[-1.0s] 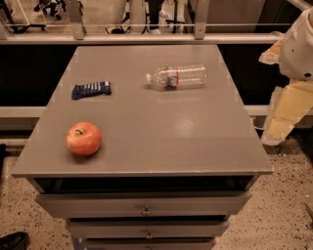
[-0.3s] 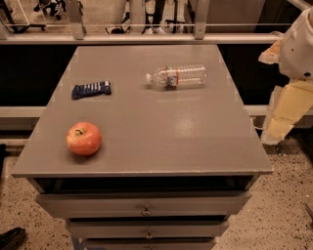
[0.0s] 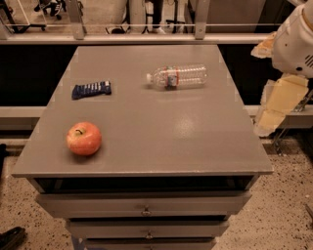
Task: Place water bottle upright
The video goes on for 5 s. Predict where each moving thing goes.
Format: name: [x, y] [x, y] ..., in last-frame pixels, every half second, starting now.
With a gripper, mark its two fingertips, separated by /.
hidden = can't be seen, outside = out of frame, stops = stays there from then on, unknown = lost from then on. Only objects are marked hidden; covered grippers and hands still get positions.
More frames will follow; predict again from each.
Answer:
clear plastic water bottle: [178, 77] [178, 77] [178, 77] [178, 77] [178, 77] [178, 77] [178, 77] [178, 76] [179, 76] [176, 63] [174, 50]
robot gripper with yellow fingers: [261, 133]/[252, 53] [219, 106]/[215, 35] [175, 90]/[170, 26] [153, 90]/[152, 34] [152, 93]/[153, 43] [155, 95]/[156, 50] [160, 97]/[161, 56] [162, 92]/[164, 67] [164, 89]/[165, 72] [160, 72]/[163, 56] [155, 55]/[157, 40]

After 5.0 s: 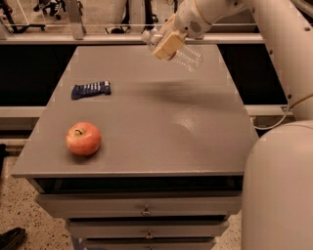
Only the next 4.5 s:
clear plastic water bottle: [174, 50] [172, 46] [170, 42] [170, 44] [176, 56] [176, 63] [177, 66] stops
robot gripper with yellow fingers: [155, 55]/[157, 40] [157, 46]/[160, 33] [159, 36]/[163, 25] [163, 34]/[167, 24] [169, 44]/[173, 36] [170, 53]/[174, 43] [171, 58]/[176, 47] [174, 63]/[178, 47] [180, 76]/[182, 43] [190, 79]/[190, 42]

